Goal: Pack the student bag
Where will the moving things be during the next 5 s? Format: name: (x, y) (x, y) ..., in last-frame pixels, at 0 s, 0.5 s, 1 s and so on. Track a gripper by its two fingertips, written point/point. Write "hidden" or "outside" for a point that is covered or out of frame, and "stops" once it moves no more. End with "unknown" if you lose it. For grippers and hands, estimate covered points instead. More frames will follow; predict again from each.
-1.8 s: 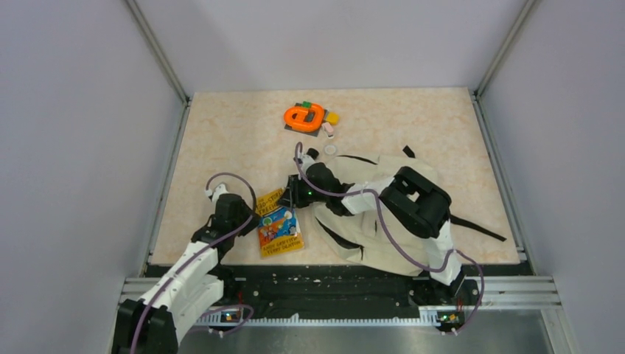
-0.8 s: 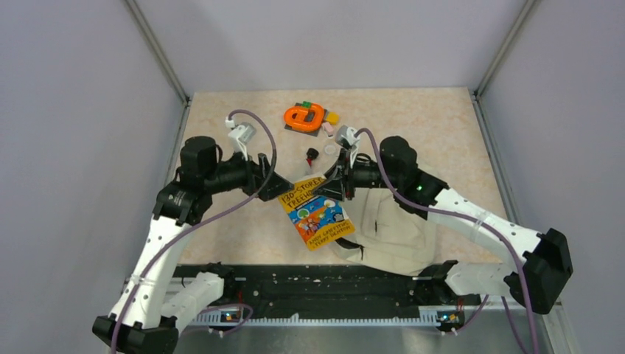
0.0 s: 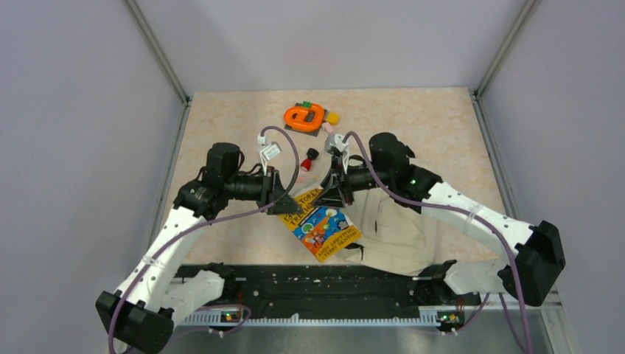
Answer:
yellow paperback book: (319, 224) (318, 218) (319, 217) (317, 217) (301, 210) (246, 189) (228, 185) (226, 185) (286, 186) (317, 189) (335, 194)
robot's left gripper: (299, 207)/(302, 209) (295, 205)/(297, 208) (294, 200)/(296, 204) (298, 197)/(305, 209) (296, 203)/(299, 206) (229, 177)/(235, 175) (212, 182)/(218, 180) (215, 182)/(221, 180) (269, 176)/(273, 175) (309, 182)/(311, 180) (323, 188)/(326, 186)
robot's right gripper: (311, 203)/(311, 197) (320, 199)/(326, 176) (327, 213)/(326, 210) (325, 221)/(324, 217) (319, 226)/(318, 211) (313, 187)/(334, 176) (303, 196)/(324, 186) (322, 191)/(327, 189) (349, 184)/(350, 184) (357, 178)/(357, 178) (355, 176)/(356, 176)

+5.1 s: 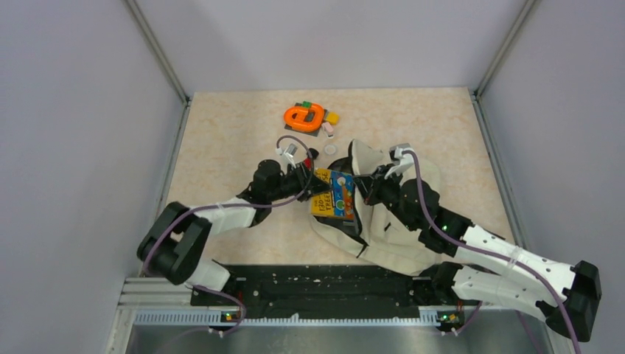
yellow paperback book: (340, 195) (349, 198) (357, 202) (359, 202) (359, 202) hidden hidden (357, 202) (357, 202) (357, 202) hidden
robot's left gripper: (331, 189)/(333, 187) (363, 191)/(366, 190) (337, 188)/(355, 188) (302, 189)/(321, 198) (334, 237)/(348, 250) (357, 242)/(371, 252) (361, 250)/(375, 258) (356, 249)/(368, 254) (357, 247)/(363, 248) (360, 245)/(360, 245) (351, 237)/(351, 237)
robot's right gripper: (354, 176)/(354, 176) (351, 175)/(351, 175) (355, 175)/(356, 175) (358, 174)/(359, 174) (347, 178)/(348, 178) (346, 175)/(347, 175) (348, 173)/(348, 172) (347, 172)/(348, 172) (347, 172)/(347, 172) (343, 174)/(362, 172) (367, 198)/(393, 192)

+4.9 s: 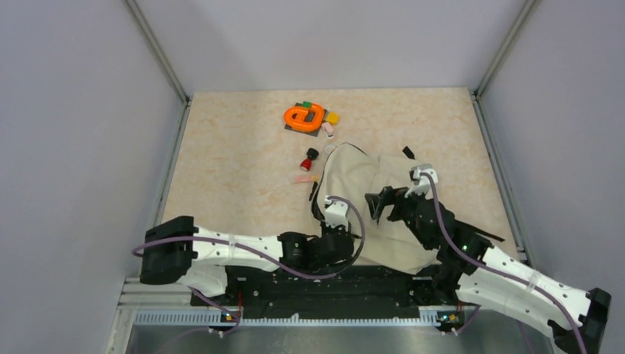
cream backpack: (377, 209) (377, 207) (377, 207) (377, 206) (377, 206) (377, 207) (377, 208) (377, 210) (371, 212) (368, 214) (367, 218)
robot's left gripper: (352, 238)/(352, 238) (349, 235)/(349, 235) (346, 232)/(346, 232) (340, 228)/(340, 228) (320, 210)/(320, 210) (310, 176)/(310, 176) (316, 189)/(316, 189) (307, 195)/(307, 195) (298, 195)/(298, 195) (314, 181)/(314, 181) (321, 181)/(321, 181)
robot's right gripper: (367, 193)/(394, 189) (349, 230)/(367, 209) (348, 234)/(366, 212) (344, 240)/(359, 220) (348, 218)/(349, 217) (366, 211)/(366, 210) (343, 214)/(367, 191) (312, 213)/(329, 192) (316, 201)/(317, 200) (341, 196)/(342, 195) (351, 201)/(351, 200)

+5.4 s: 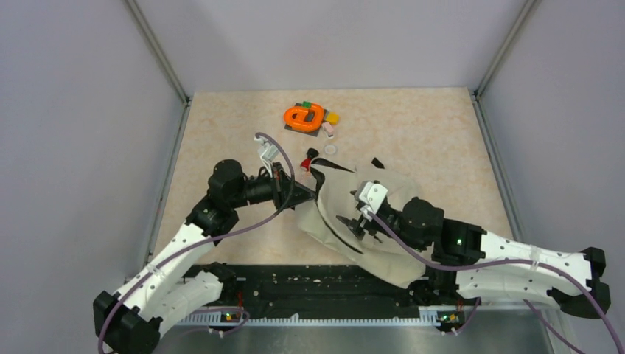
cream backpack: (364, 221) (361, 225) (360, 225) (359, 225) (360, 225) (360, 225) (357, 226) stops
robot's left gripper: (316, 194)/(316, 194) (303, 203)/(303, 203) (297, 200)/(297, 200) (296, 199)/(296, 199) (301, 190)/(301, 190) (310, 193)/(310, 193) (290, 198)/(290, 198) (274, 193)/(274, 193) (272, 195)/(272, 195) (272, 196)/(272, 196) (261, 196)/(276, 197)
robot's right gripper: (337, 214)/(350, 192) (309, 227)/(321, 208) (298, 226)/(312, 211) (300, 216)/(306, 211) (311, 215)/(311, 215) (318, 226)/(322, 220) (308, 205)/(320, 188) (284, 199)/(289, 182) (274, 197)/(276, 188) (276, 200)/(276, 198) (276, 199)/(276, 198)

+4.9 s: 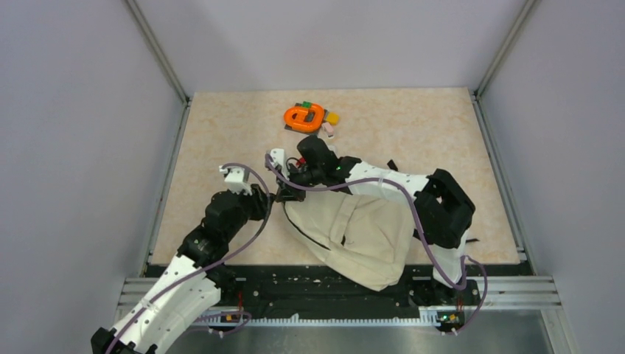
cream backpack: (353, 228) (353, 226) (353, 226) (351, 226) (349, 226) (348, 226) (348, 226) (347, 227) (345, 228) (343, 231) (341, 235)
robot's left gripper: (264, 196)/(274, 197) (267, 203)/(284, 206) (283, 204)/(293, 203) (288, 204)/(288, 204) (281, 212)/(281, 212) (277, 218)/(281, 217) (278, 179)/(297, 177) (292, 174)/(304, 174) (295, 175)/(295, 175) (278, 195)/(278, 195) (264, 206)/(273, 204)
robot's right gripper: (275, 199)/(275, 199) (277, 186)/(277, 186) (277, 186)/(277, 186) (281, 178)/(281, 178) (293, 164)/(293, 164) (307, 158)/(308, 158) (308, 158)/(308, 158) (308, 161)/(309, 161) (310, 155)/(311, 155) (307, 170)/(307, 170) (321, 166)/(321, 165)

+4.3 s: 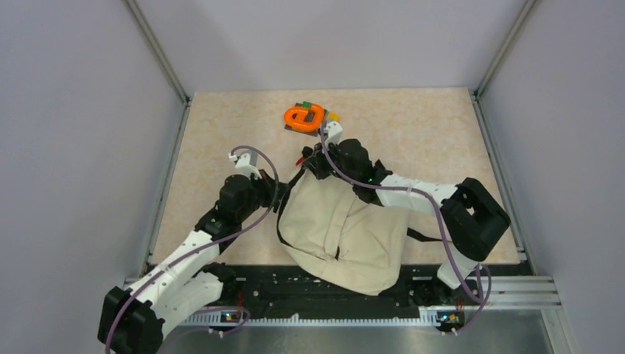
cream backpack: (345, 230) (342, 233) (339, 236) (338, 238) (338, 238) (338, 237) (337, 236) (334, 236) stops
robot's left gripper: (286, 185)/(286, 185) (270, 205)/(270, 205) (267, 190)/(285, 188) (270, 188)/(286, 187) (273, 195)/(282, 193) (278, 195)/(278, 195) (277, 196)/(277, 196) (265, 203)/(265, 203) (264, 201)/(264, 201) (251, 184)/(272, 183) (293, 217)/(309, 227)
robot's right gripper: (306, 159)/(306, 159) (315, 170)/(315, 170) (315, 169)/(317, 168) (297, 176)/(306, 172) (288, 180)/(295, 178) (287, 181)/(288, 181) (293, 172)/(293, 172) (321, 173)/(321, 173) (329, 175)/(334, 172) (330, 229)/(339, 218) (334, 267)/(343, 261)

